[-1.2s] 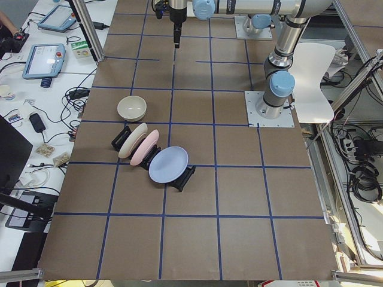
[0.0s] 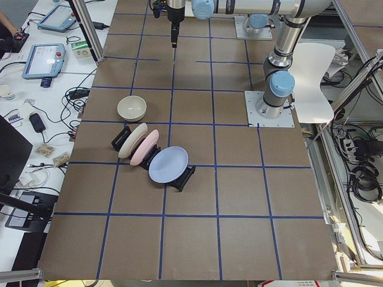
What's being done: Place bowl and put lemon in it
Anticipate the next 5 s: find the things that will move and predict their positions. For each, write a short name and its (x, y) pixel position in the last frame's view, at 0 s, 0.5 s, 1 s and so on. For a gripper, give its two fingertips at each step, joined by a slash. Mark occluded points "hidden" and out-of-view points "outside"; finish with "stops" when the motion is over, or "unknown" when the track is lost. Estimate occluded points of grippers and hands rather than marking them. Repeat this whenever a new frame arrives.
cream bowl: (132, 108) (132, 108) (132, 108) (132, 108) (132, 108) (132, 107) (132, 106) (133, 102) (142, 84) (152, 64) (160, 60)
robot's left gripper: (174, 48)/(176, 37) (157, 75)/(159, 63) (136, 102)/(138, 91) (127, 118)/(129, 111) (128, 123)/(130, 117) (130, 121)/(130, 119) (130, 117)/(130, 117) (132, 113)/(132, 113) (140, 97)/(140, 97) (153, 74)/(153, 74) (162, 64)/(162, 64)
robot's right gripper: outside outside outside outside (169, 3)/outside (168, 5)/outside (169, 1)/outside outside outside outside (170, 3)/outside

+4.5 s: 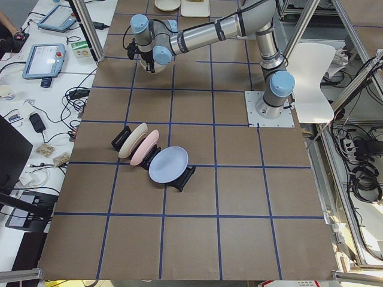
cream bowl: (153, 63) (160, 60) (167, 57) (171, 55) stops
yellow lemon: hidden hidden (169, 3) (169, 4) (169, 8) (168, 22) (169, 37) (172, 48) (172, 52) (171, 56) (171, 56)
robot's left gripper: (154, 72)/(154, 72) (162, 64)/(162, 64) (169, 64)/(169, 64) (171, 66)/(171, 66) (166, 66)/(166, 55) (170, 55)/(170, 42) (176, 44)/(177, 32) (178, 46)/(179, 34) (173, 43)/(175, 31) stops
robot's right gripper: outside (170, 3)/outside (170, 8)/(171, 3) (170, 10)/(171, 5) (169, 12)/(170, 8) (168, 25)/(169, 21) (170, 43)/(172, 38) (174, 55)/(175, 50) (173, 60)/(175, 54) (170, 54)/(172, 46) (170, 24)/(173, 16)

